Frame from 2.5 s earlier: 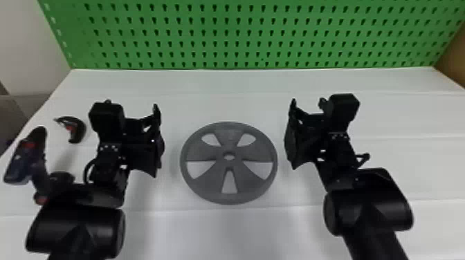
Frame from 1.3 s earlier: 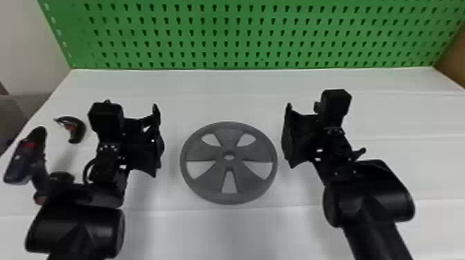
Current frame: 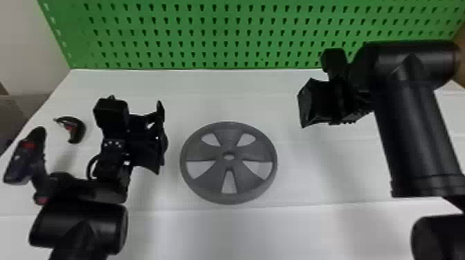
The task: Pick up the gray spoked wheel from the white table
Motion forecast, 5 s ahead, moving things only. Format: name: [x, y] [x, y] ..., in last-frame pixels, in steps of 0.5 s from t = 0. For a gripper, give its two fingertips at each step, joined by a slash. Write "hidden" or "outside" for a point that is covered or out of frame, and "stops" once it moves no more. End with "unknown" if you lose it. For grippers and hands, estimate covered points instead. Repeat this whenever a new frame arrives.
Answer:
robot's left gripper: [120, 99]/[162, 104] [124, 95]/[165, 102] [125, 94]/[167, 101] [125, 93]/[166, 101] [124, 94]/[166, 102] [124, 94]/[166, 102] [125, 93]/[166, 101] [127, 94]/[168, 101] [129, 94]/[170, 102] stops
robot's right gripper: [304, 124]/[327, 122] [297, 134]/[319, 133] [294, 154]/[316, 153] [293, 158]/[314, 157] [276, 169]/[296, 164] [265, 172]/[284, 167] [264, 173]/[283, 167] [266, 174]/[286, 169] [265, 165]/[286, 161] [265, 160]/[288, 158] [262, 156]/[285, 159]

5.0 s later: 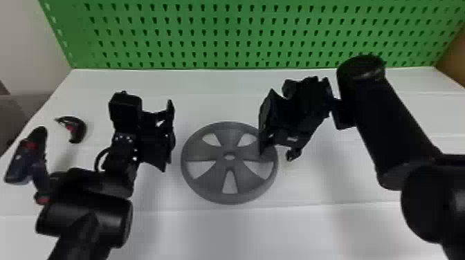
robot's right gripper: [262, 156]/[285, 159] [264, 151]/[287, 157] [267, 153]/[291, 159] [266, 154]/[289, 161] [265, 154]/[288, 161] [264, 161]/[287, 168] [256, 168]/[279, 176] [259, 171]/[282, 178] [260, 171]/[282, 178] [265, 173]/[278, 177] [271, 173]/[274, 174]

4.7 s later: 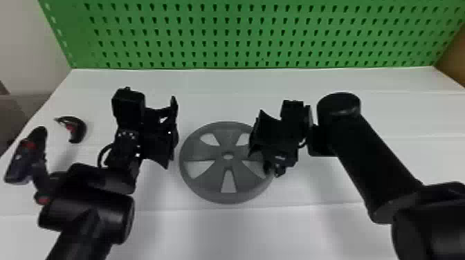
gray spoked wheel: [227, 161] [227, 161] [227, 162] [227, 162] [239, 144] [247, 116] [254, 86] [254, 76] [253, 78] [254, 85] [256, 92]
robot's left gripper: [135, 90]/[176, 99] [134, 91]/[175, 99] [134, 91]/[175, 99] [134, 91]/[175, 99] [132, 92]/[173, 101] [131, 94]/[171, 102] [128, 93]/[169, 100] [127, 90]/[169, 97] [124, 88]/[166, 93] [120, 92]/[161, 93] [122, 94]/[163, 95]
robot's right gripper: [269, 174]/[275, 175] [270, 173]/[274, 174] [269, 173]/[273, 173] [271, 170]/[274, 171] [281, 158]/[284, 159] [292, 122]/[295, 123] [295, 96]/[298, 97] [297, 84]/[300, 84] [300, 82]/[303, 82] [300, 88]/[303, 88] [305, 94]/[308, 94]

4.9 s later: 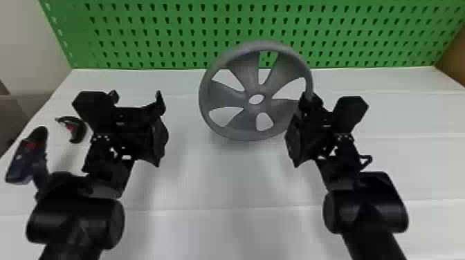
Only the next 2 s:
robot's left gripper: [123, 93]/[163, 94] [122, 95]/[163, 97] [119, 95]/[161, 97] [114, 96]/[156, 96] [113, 96]/[155, 96]

